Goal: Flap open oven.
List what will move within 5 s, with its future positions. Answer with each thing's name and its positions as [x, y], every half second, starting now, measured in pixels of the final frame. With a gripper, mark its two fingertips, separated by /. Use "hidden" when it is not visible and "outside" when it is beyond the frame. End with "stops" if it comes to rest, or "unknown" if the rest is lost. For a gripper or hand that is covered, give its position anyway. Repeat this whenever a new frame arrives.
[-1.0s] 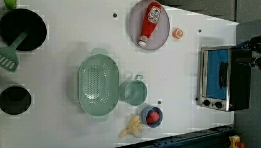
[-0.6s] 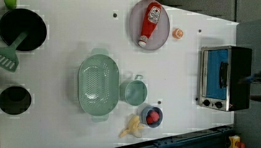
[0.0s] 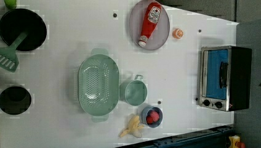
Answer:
blue oven door with black handle: [217, 74] [217, 74] [217, 74] [217, 74] [217, 74] [217, 74] [215, 74] [214, 74] [205, 74] [197, 74] [195, 74]
robot gripper: outside [250, 88]/[250, 86] outside [247, 77]/[248, 75] [237, 77]/[237, 75] [226, 77]/[224, 76] [222, 76]/[219, 76] [217, 76]/[214, 76] [200, 75]/[196, 75] [187, 74]/[183, 74] [185, 74]/[181, 74]

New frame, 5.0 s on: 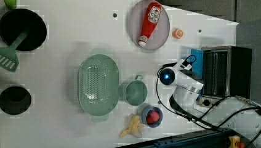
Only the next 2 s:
robot gripper: [185, 74]/[181, 74] [184, 65]/[182, 63] [215, 60]/[214, 55] [241, 67]/[241, 64] [243, 73]/[242, 69]

